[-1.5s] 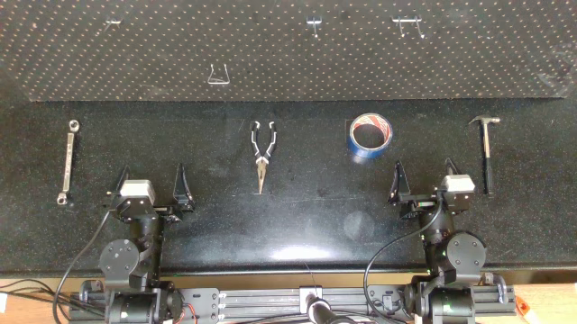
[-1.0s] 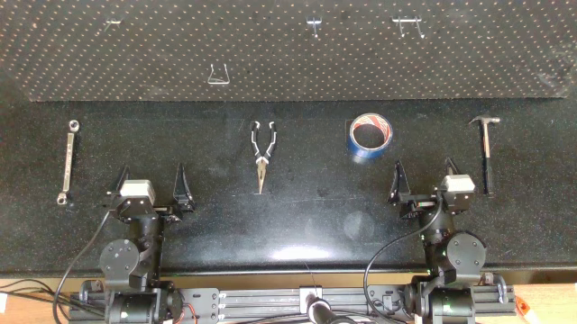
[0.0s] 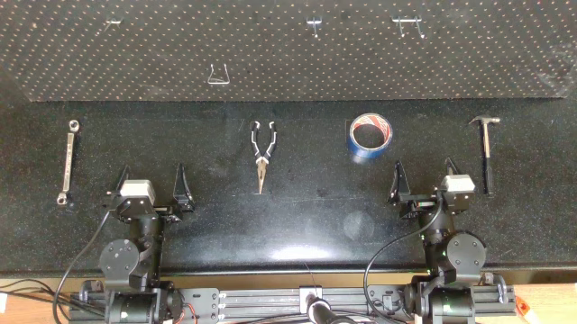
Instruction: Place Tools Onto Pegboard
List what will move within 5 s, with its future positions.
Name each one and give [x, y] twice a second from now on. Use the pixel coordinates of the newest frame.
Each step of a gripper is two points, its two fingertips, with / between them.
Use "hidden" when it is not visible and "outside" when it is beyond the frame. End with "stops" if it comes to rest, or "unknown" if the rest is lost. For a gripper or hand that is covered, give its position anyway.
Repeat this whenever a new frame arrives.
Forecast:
silver ring wrench: [68, 162] [68, 162] [68, 162] [68, 162] [68, 162] [68, 162] [67, 162] [66, 162] [59, 156] [44, 129] [99, 106]
left gripper: [126, 164]/[180, 163] [88, 179]/[139, 177] [50, 194]/[97, 191] [32, 195]/[74, 192] [44, 177]/[79, 175] [54, 168]/[84, 166] [62, 165]/[72, 165] [63, 164]/[69, 164] [56, 159]/[63, 159] [42, 138]/[51, 136] [95, 116]/[104, 115]

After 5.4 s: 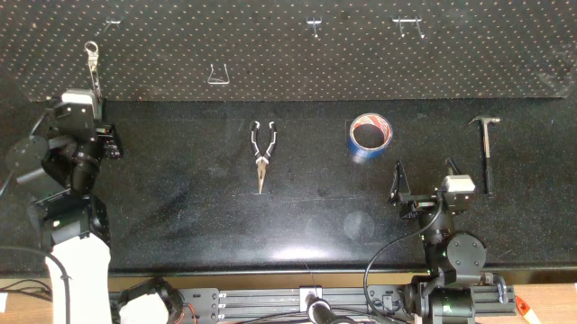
silver ring wrench: [97, 90] [93, 88] [98, 88] [101, 87] [98, 80] [101, 81] [102, 86] [101, 95] [101, 104] [98, 113] [107, 105]
left gripper: [95, 99]/[103, 98] [90, 95]/[98, 95] [95, 95]/[103, 95] [98, 94]/[107, 93] [96, 89]/[104, 88] [98, 89]/[106, 88] [99, 94]/[107, 93] [98, 103]/[107, 102] [98, 111]/[107, 110] [94, 116]/[103, 115] [104, 107]/[112, 107]

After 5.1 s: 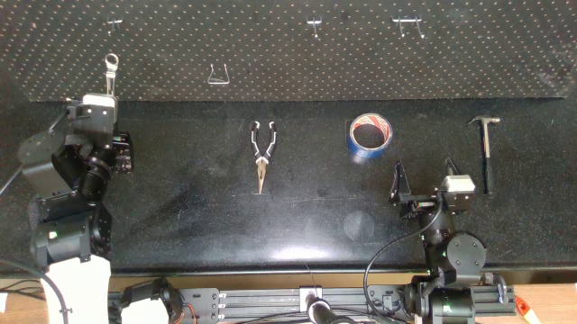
silver ring wrench: [110, 103] [111, 93] [117, 80] [123, 68] [128, 58] stops
left gripper: [106, 105]/[114, 105] [107, 97]/[115, 97] [96, 94]/[119, 93] [85, 91]/[123, 89] [83, 95]/[134, 92] [119, 122]/[171, 120] [155, 149]/[209, 147] [224, 156]/[268, 156] [241, 151]/[279, 151] [245, 147]/[282, 147] [250, 148]/[286, 148]

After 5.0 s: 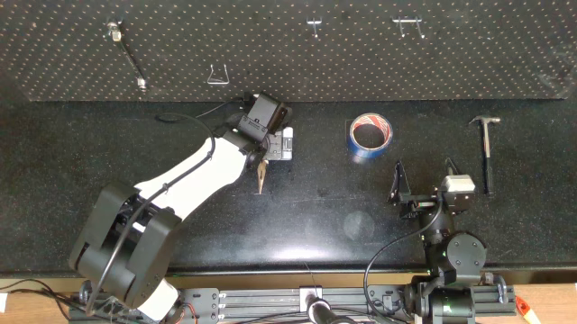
needle-nose pliers: [262, 155] [262, 155] [263, 155] [263, 155] [257, 160] hidden hidden hidden hidden hidden [217, 71]
left gripper: [250, 148]/[286, 148] [253, 148]/[279, 148] [256, 147]/[274, 147] [256, 147]/[273, 147] [248, 150]/[267, 150] [218, 101]/[238, 101] [200, 48]/[222, 48] [205, 50]/[226, 50] [208, 55]/[230, 55] [197, 63]/[243, 66] [145, 102]/[201, 100]

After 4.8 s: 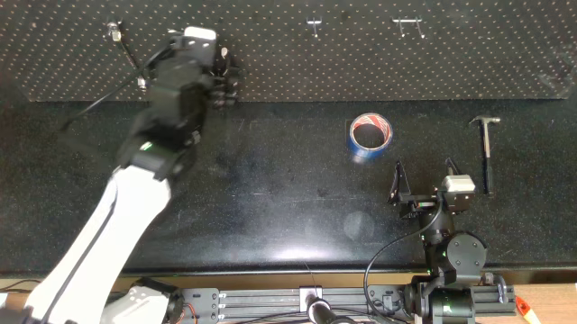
blue tape roll: [370, 136] [370, 136] [370, 136] [370, 136] [370, 136] [370, 136] [370, 136] [370, 136] [349, 96] [333, 66] [322, 52]
left gripper: [179, 68]/[233, 69] [94, 153]/[153, 147] [116, 161]/[171, 157] [124, 165]/[178, 161] stops
right gripper: [398, 161]/[448, 157] [398, 161]/[448, 157] [398, 161]/[448, 157] [398, 161]/[448, 157] [374, 152]/[423, 149] [348, 153]/[393, 149] [343, 148]/[386, 143] [349, 149]/[382, 141] [331, 112]/[365, 100] [313, 88]/[350, 73] [294, 85]/[338, 66]

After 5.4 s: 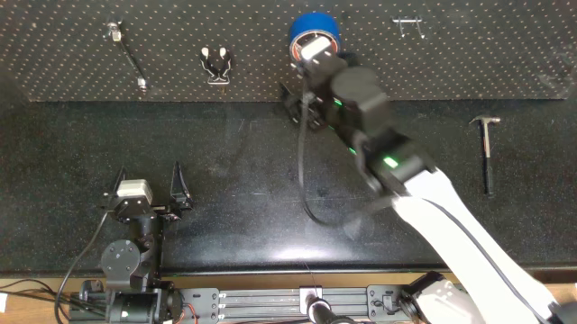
right gripper: [279, 82]/[328, 60] [434, 144]/[479, 148] [466, 159]/[503, 162] [472, 166]/[503, 166] [467, 164]/[499, 160] [465, 165]/[497, 159] [481, 162]/[491, 160] stops

